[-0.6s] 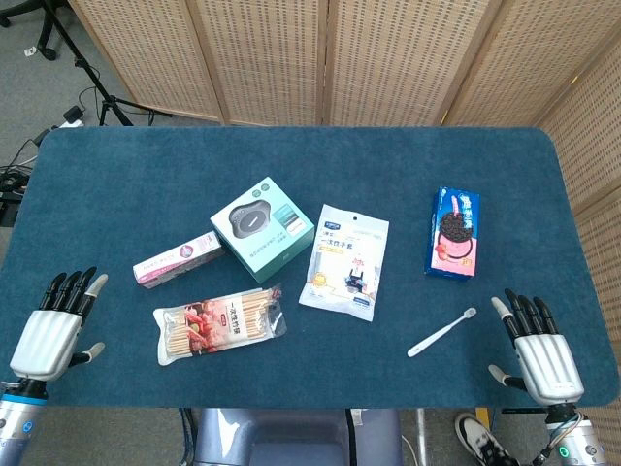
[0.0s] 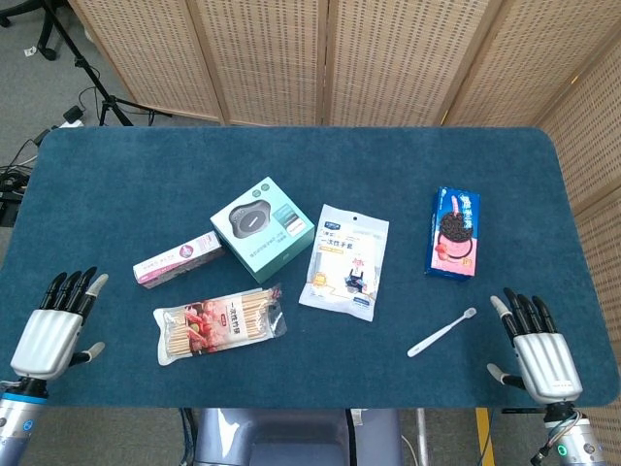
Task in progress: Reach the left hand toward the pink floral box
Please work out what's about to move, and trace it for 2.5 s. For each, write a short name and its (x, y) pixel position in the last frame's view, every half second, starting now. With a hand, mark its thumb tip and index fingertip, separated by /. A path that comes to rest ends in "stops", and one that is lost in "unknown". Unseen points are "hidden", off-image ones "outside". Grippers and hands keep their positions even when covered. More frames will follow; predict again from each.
left hand: (102, 345)/(105, 277) (103, 347)/(109, 278) (129, 311)/(142, 255) (169, 282)/(195, 246) (196, 268)/(222, 239) (206, 260)/(227, 234)

